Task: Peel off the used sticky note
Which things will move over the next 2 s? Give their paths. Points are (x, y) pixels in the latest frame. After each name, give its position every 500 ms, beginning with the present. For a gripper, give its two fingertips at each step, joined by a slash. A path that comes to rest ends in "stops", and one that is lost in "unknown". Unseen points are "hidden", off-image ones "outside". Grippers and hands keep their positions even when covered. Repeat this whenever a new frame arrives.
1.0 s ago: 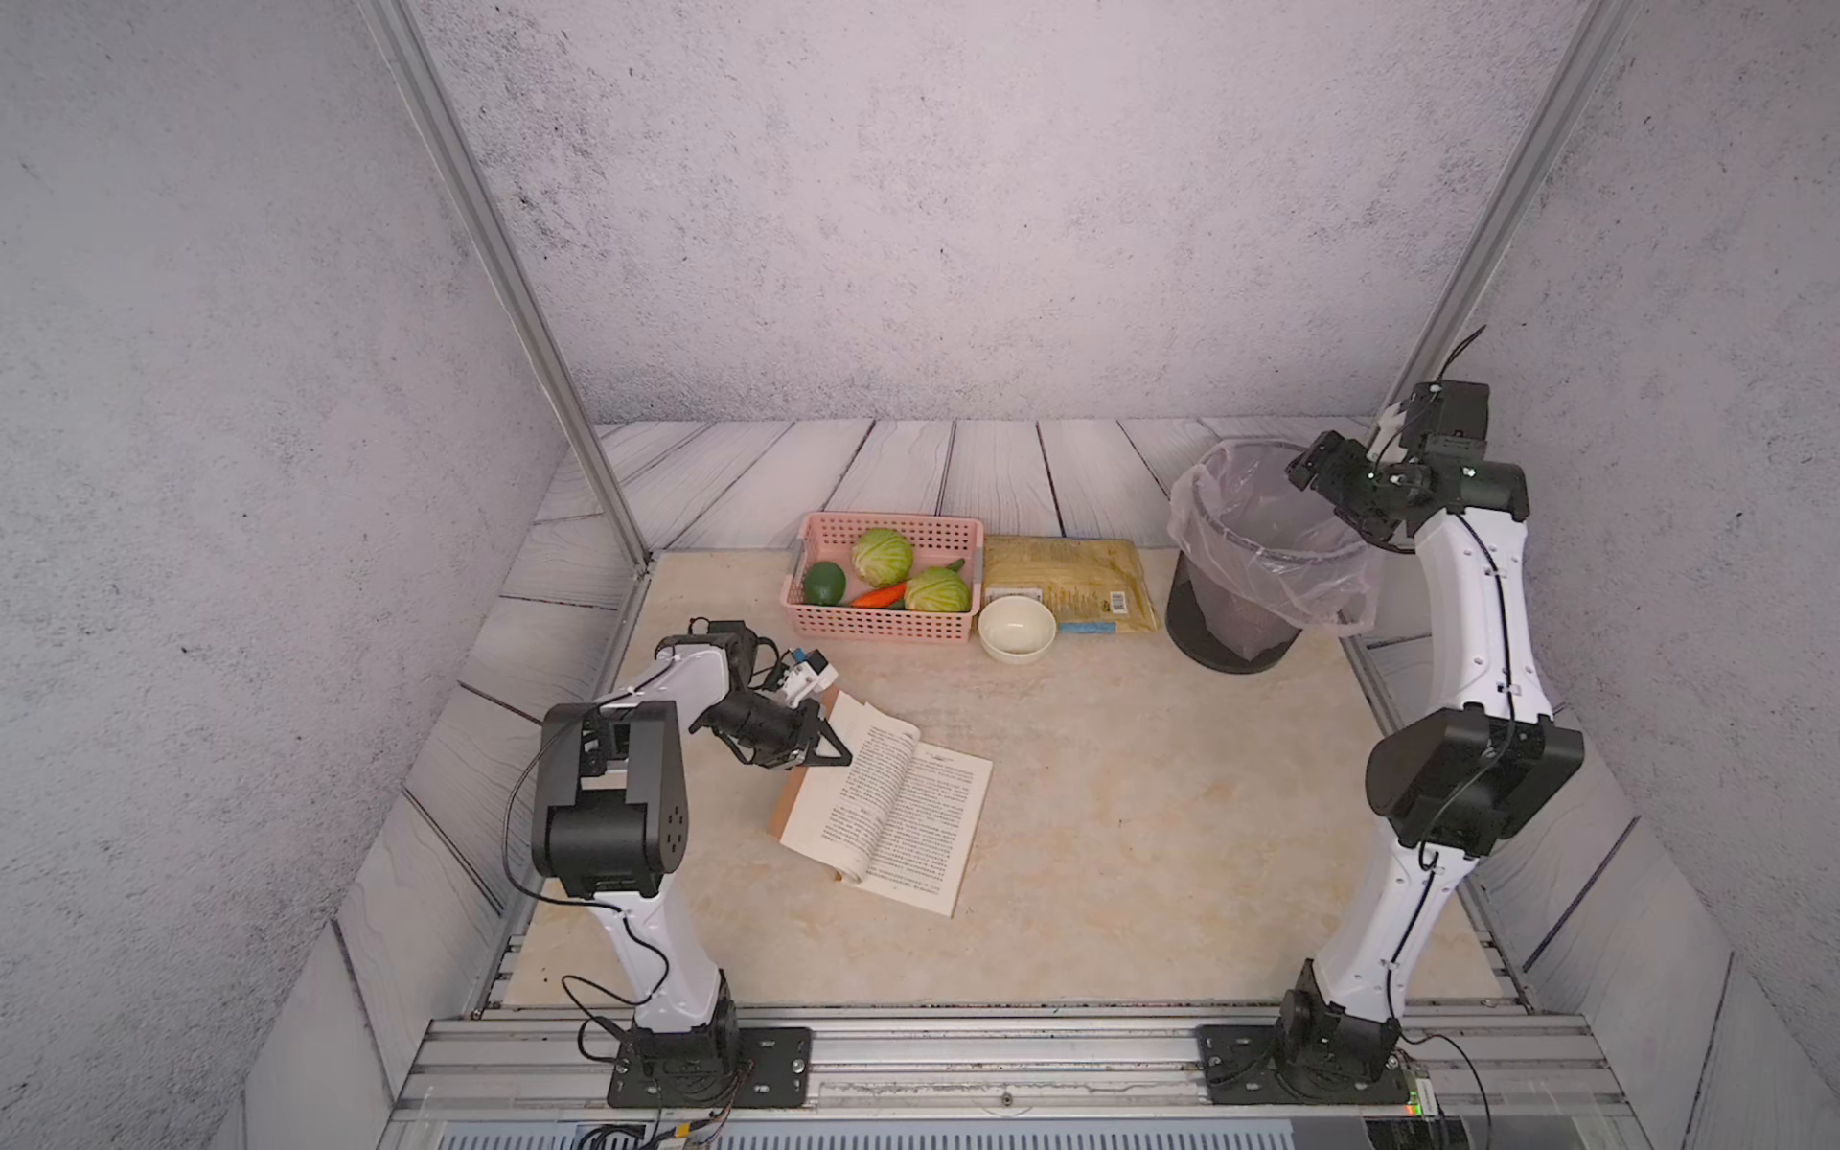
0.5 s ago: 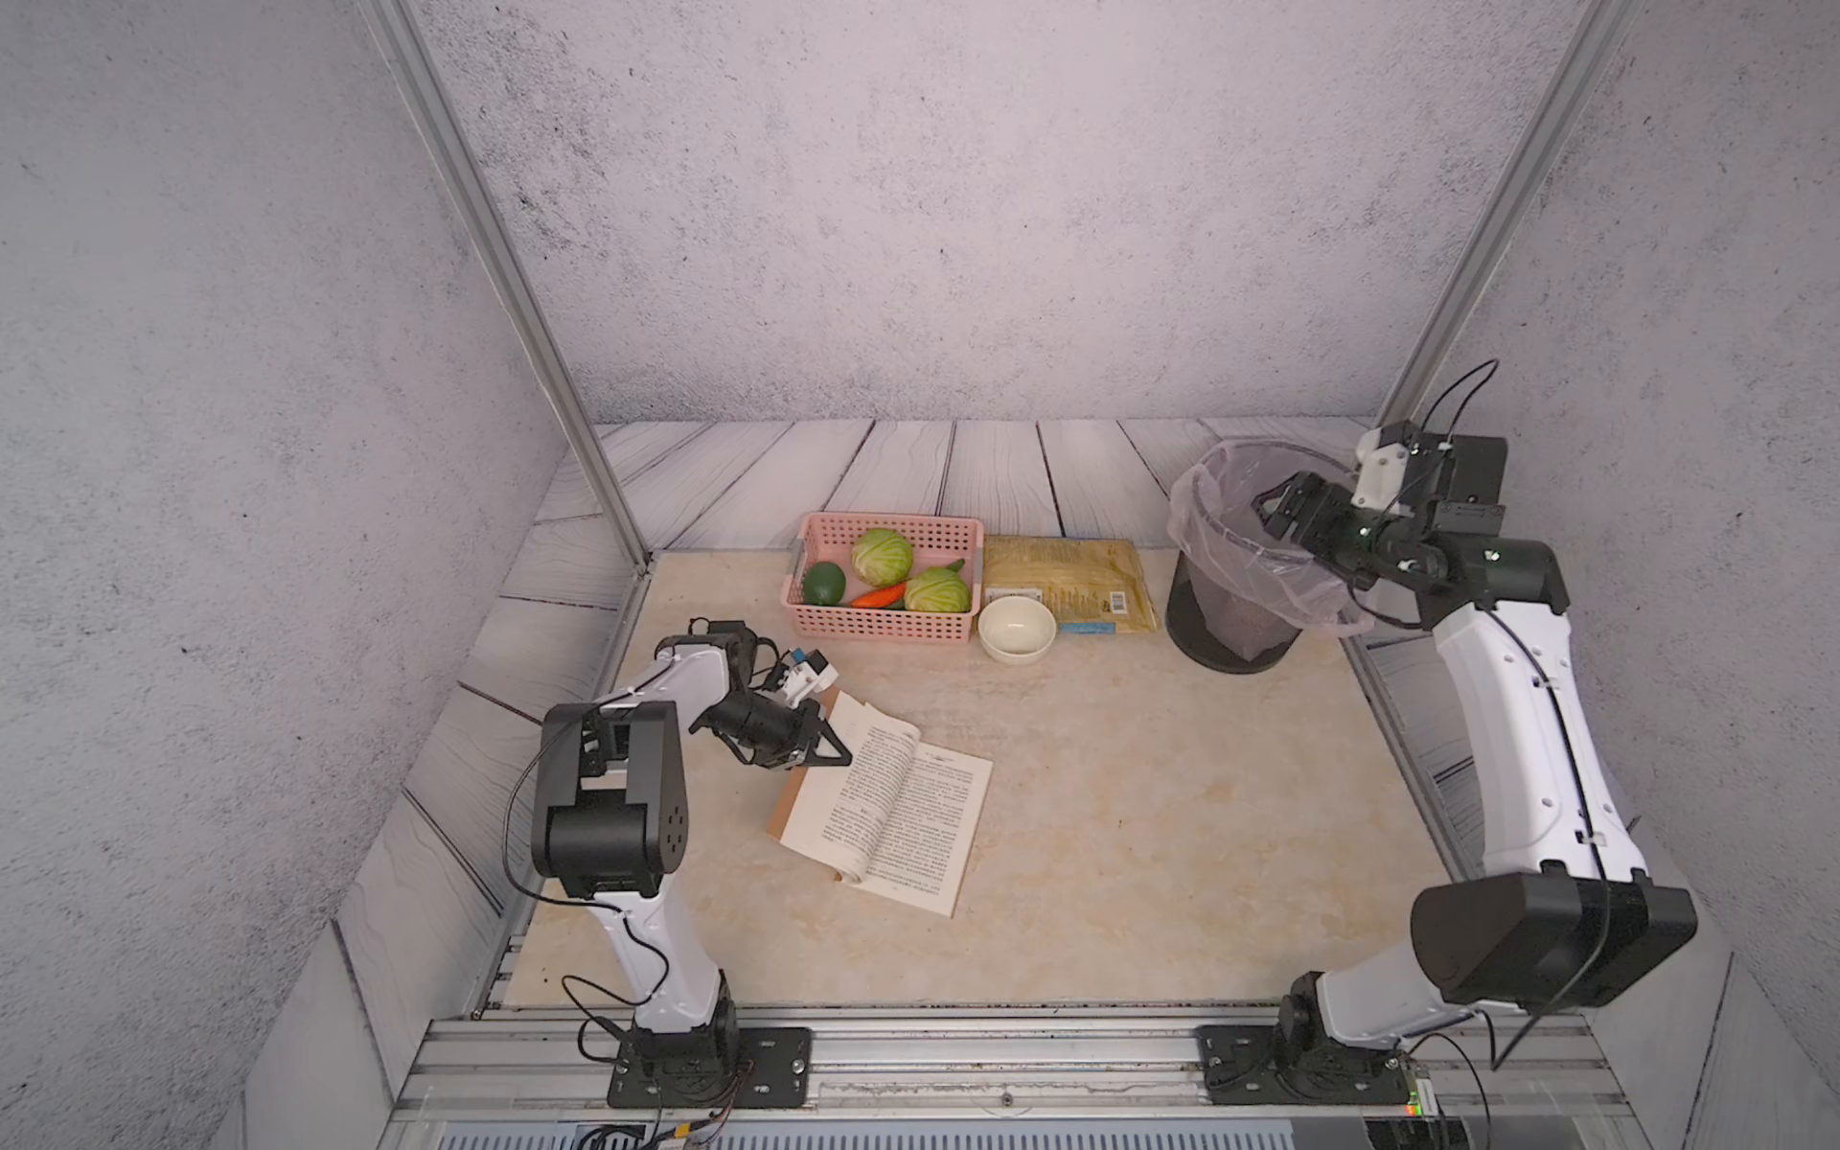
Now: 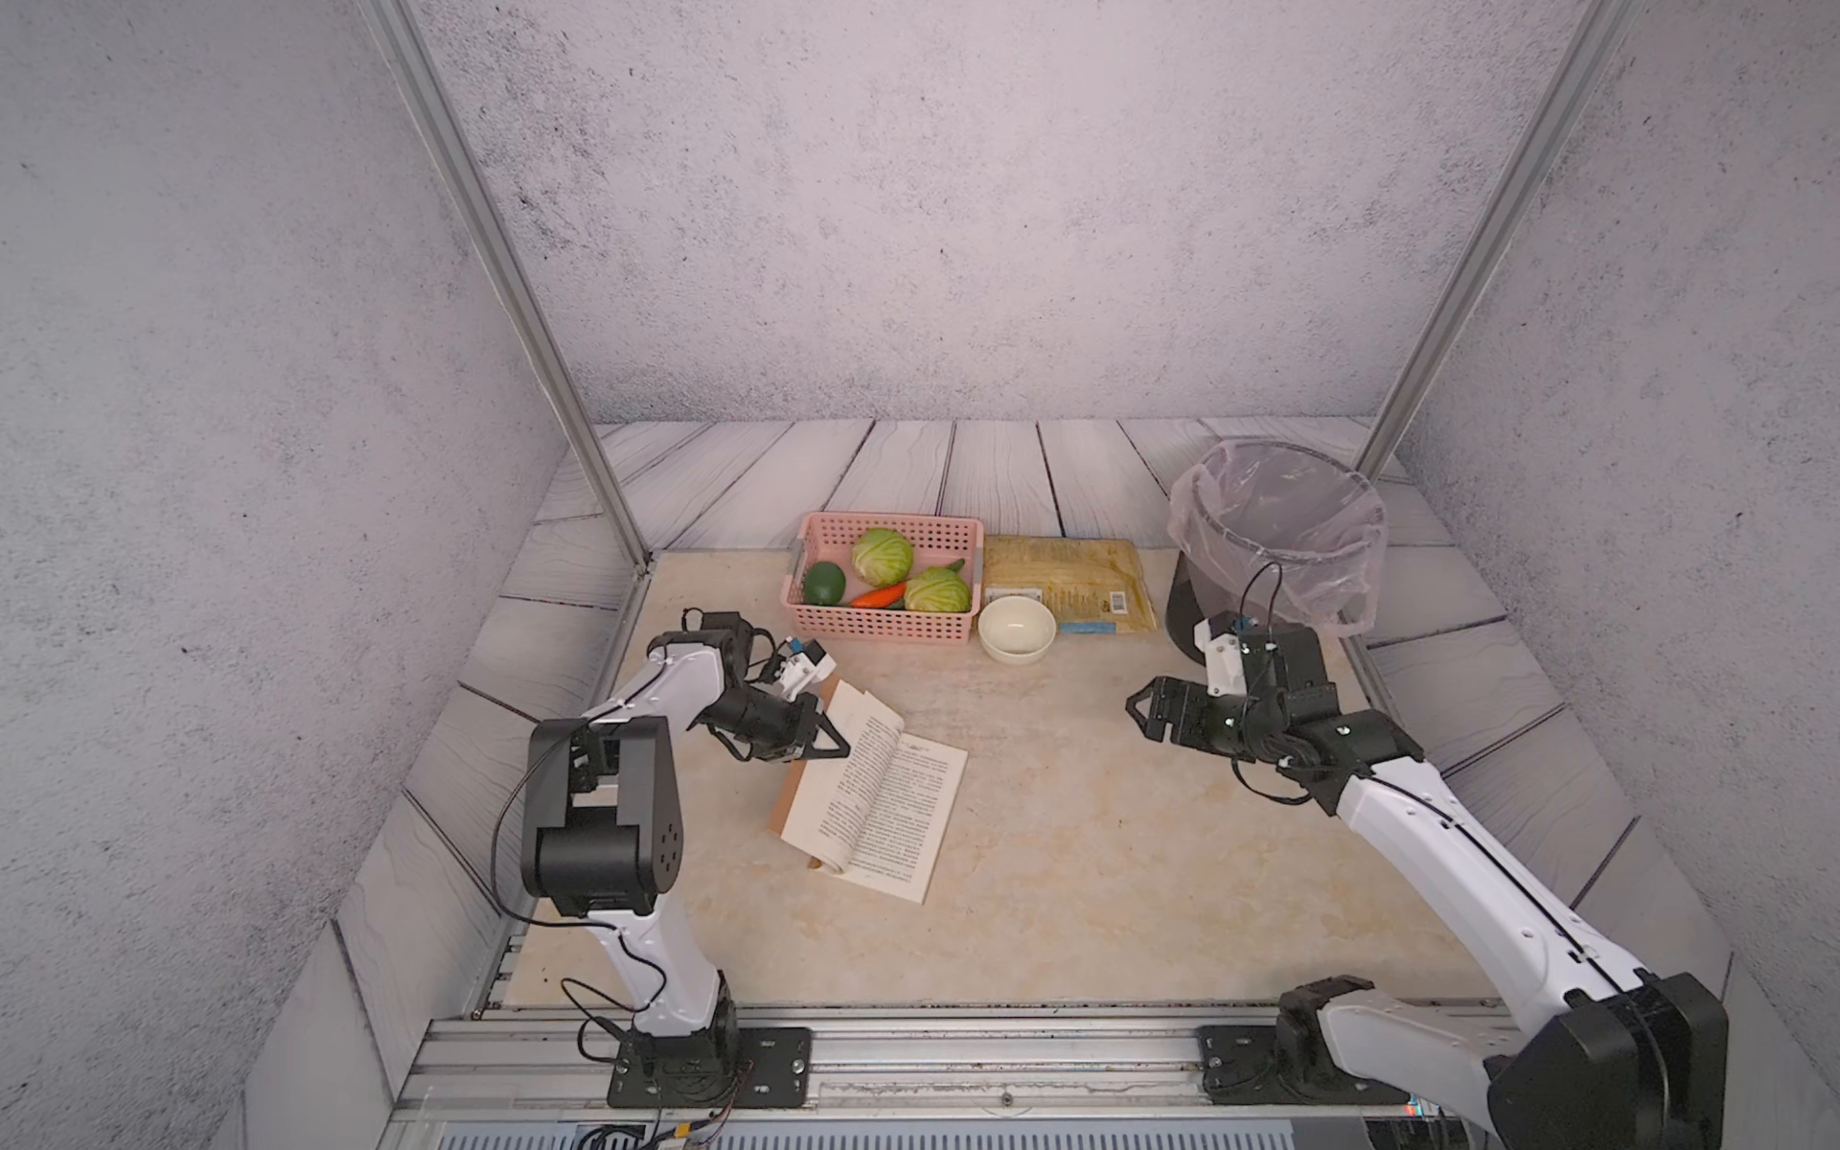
robot's left gripper: (845, 753)/(848, 752) (858, 713)/(901, 728) (792, 725)/(850, 747) (753, 705)/(816, 723) (729, 689)/(796, 697)
robot's right gripper: (1130, 702)/(1189, 717) (1163, 699)/(1236, 714) (1208, 729)/(1286, 734) (1207, 709)/(1281, 716) (1203, 704)/(1277, 710)

